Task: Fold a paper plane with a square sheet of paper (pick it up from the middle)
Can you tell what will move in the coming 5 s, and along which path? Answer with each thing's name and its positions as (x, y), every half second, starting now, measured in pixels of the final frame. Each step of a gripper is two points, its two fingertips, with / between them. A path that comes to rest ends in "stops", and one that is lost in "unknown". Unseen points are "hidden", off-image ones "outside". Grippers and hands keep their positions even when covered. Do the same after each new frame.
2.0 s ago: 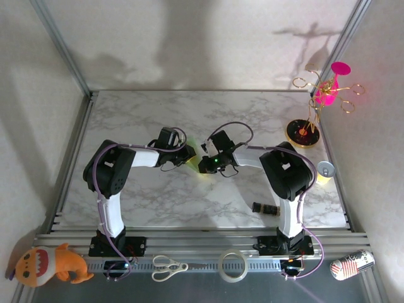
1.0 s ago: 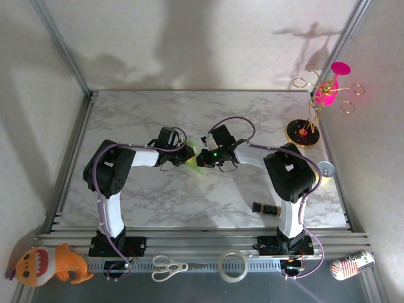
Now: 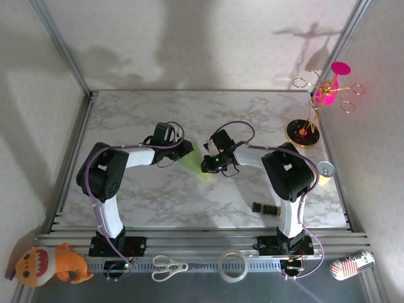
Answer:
robot's left gripper: (191, 150)/(193, 149) (191, 153)/(193, 152) (191, 153)/(192, 152) (191, 153)/(193, 152) (191, 151)/(194, 149) (197, 161)/(198, 160) (196, 159)/(198, 158) (184, 143)/(186, 142) (174, 134)/(176, 133) (191, 151)/(191, 151) (190, 152)/(191, 151)
robot's right gripper: (203, 171)/(203, 171) (203, 172)/(203, 172) (203, 171)/(203, 171) (198, 166)/(198, 166) (201, 169)/(201, 169) (201, 169)/(201, 169) (202, 170)/(202, 170) (202, 170)/(202, 170) (202, 169)/(202, 169) (202, 168)/(202, 168) (194, 156)/(194, 156)

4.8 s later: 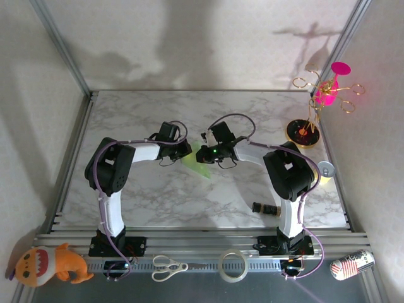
green folded paper: (193, 157) (193, 157) (194, 157) (194, 157) (194, 157) (193, 157) (193, 157) (193, 156) (189, 139) (188, 137) (188, 134)
robot's left gripper: (190, 152)/(191, 151) (190, 152)/(190, 151) (190, 152)/(190, 152) (190, 152)/(190, 152) (190, 145)/(195, 142) (167, 155)/(174, 145) (161, 156)/(170, 142) (160, 149)/(169, 136) (182, 142)/(187, 135) (188, 137)/(191, 134) (189, 132)/(190, 131)
robot's right gripper: (197, 160)/(197, 160) (195, 163)/(196, 163) (201, 169)/(201, 169) (210, 180)/(210, 180) (207, 165)/(211, 166) (201, 152)/(207, 153) (195, 150)/(199, 150) (194, 147)/(194, 147) (190, 129)/(190, 129) (189, 129)/(189, 129) (191, 125)/(191, 125)

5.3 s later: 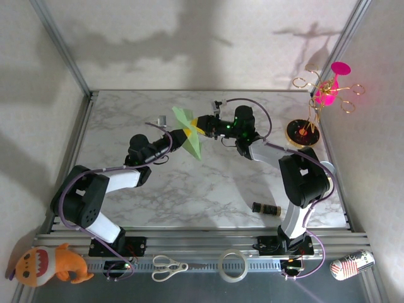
green folded paper: (189, 132) (177, 129) (165, 127) (177, 142) (184, 147) (185, 147) (185, 146) (191, 148) (199, 151) (204, 152) (204, 151)
robot's left gripper: (190, 132)/(190, 132) (186, 126)/(186, 126) (171, 131)/(171, 131) (174, 141)/(176, 142) (187, 146)/(193, 148) (208, 157)/(215, 157) (176, 149)/(182, 147) (176, 153)/(181, 151) (193, 157)/(197, 156) (195, 154)/(200, 152) (195, 160)/(198, 159)
robot's right gripper: (192, 124)/(192, 125) (216, 114)/(223, 118) (231, 118)/(245, 123) (235, 121)/(249, 126) (236, 121)/(251, 126) (239, 121)/(254, 127) (233, 125)/(247, 131) (229, 128)/(241, 134) (225, 141)/(233, 149) (214, 158)/(220, 165) (212, 156)/(219, 163)

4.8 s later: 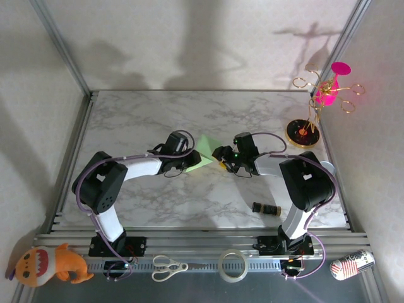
green folded paper: (205, 151) (204, 151) (204, 151) (204, 151) (204, 151) (205, 150) (221, 152) (223, 155) stops
robot's left gripper: (196, 160)/(199, 159) (192, 158)/(195, 157) (190, 160)/(193, 158) (190, 160)/(192, 158) (190, 159)/(192, 158) (186, 153)/(193, 150) (201, 153)/(214, 159) (210, 161)/(218, 171) (211, 162)/(217, 169) (214, 167)/(215, 168) (214, 168)/(214, 169)
robot's right gripper: (213, 156)/(219, 163) (210, 156)/(217, 162) (210, 157)/(217, 164) (206, 156)/(211, 161) (204, 154)/(206, 157) (208, 154)/(208, 154) (222, 157)/(223, 157) (224, 160)/(224, 160) (223, 159)/(224, 159) (222, 159)/(224, 163) (222, 154)/(229, 164)

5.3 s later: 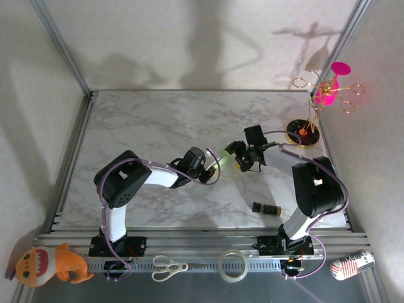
robot's left gripper: (214, 168)/(214, 168) (211, 167)/(211, 167) (214, 167)/(214, 167) (214, 166)/(215, 166) (214, 166)/(214, 166) (214, 166)/(215, 166) (214, 166)/(215, 166) (214, 166)/(217, 165) (208, 168)/(212, 167) (206, 170)/(209, 170) (205, 170)/(209, 170)
robot's right gripper: (228, 153)/(236, 164) (233, 153)/(243, 161) (227, 159)/(236, 164) (222, 158)/(226, 160) (217, 157)/(219, 158) (215, 155)/(217, 157) (215, 157)/(217, 158) stops

